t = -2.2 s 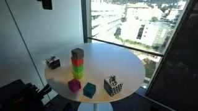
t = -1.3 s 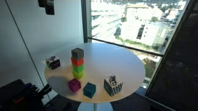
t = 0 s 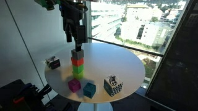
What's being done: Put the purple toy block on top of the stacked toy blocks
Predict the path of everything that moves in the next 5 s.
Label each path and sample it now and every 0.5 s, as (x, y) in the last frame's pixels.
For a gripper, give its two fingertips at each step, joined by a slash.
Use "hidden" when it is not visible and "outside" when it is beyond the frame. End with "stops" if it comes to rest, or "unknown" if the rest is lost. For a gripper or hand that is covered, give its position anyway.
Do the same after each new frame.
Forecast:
gripper: (77, 51)/(69, 43) (78, 52)/(70, 44) (75, 57)/(67, 48) (73, 65)/(65, 56) (72, 73)/(64, 63) (77, 78)/(69, 68) (78, 79)/(70, 69) (78, 79)/(70, 69) (75, 80)/(68, 71) (75, 79)/(68, 71) (77, 81)/(69, 73)

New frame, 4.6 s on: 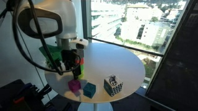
purple toy block: (74, 85) (74, 85) (74, 85) (74, 85) (74, 86) (74, 87) (72, 85) (70, 79) (68, 74) (68, 67) (68, 65)
gripper: (76, 79)/(68, 71) (77, 81)/(69, 74) (77, 84)/(69, 76) (78, 86)/(71, 78) (77, 87)/(72, 82) (77, 87)/(72, 83) (75, 85)/(71, 81) (73, 80)/(68, 76) (72, 75)/(67, 71) (71, 68)/(67, 64) (71, 63)/(66, 59)

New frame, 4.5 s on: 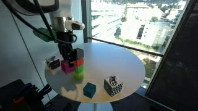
purple toy block: (68, 66) (68, 65) (68, 63) (68, 61) (70, 57) (71, 49) (72, 42) (73, 40) (76, 41) (77, 43) (77, 44)
gripper: (71, 68)/(67, 64) (71, 63)/(66, 59) (71, 62)/(66, 59) (71, 63)/(66, 59) (73, 58)/(68, 55) (76, 48)/(71, 45) (75, 41)/(70, 40) (76, 40)/(71, 39) (79, 42)/(74, 40) (81, 43)/(76, 41) (80, 44)/(75, 42)

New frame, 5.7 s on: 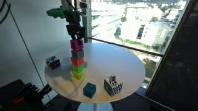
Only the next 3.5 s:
gripper: (80, 45)/(75, 43) (80, 45)/(75, 43) (82, 45)/(73, 42) (80, 40)/(72, 37) (76, 32)/(68, 29) (71, 28)/(61, 26) (67, 22)/(57, 20) (67, 21)/(57, 19)

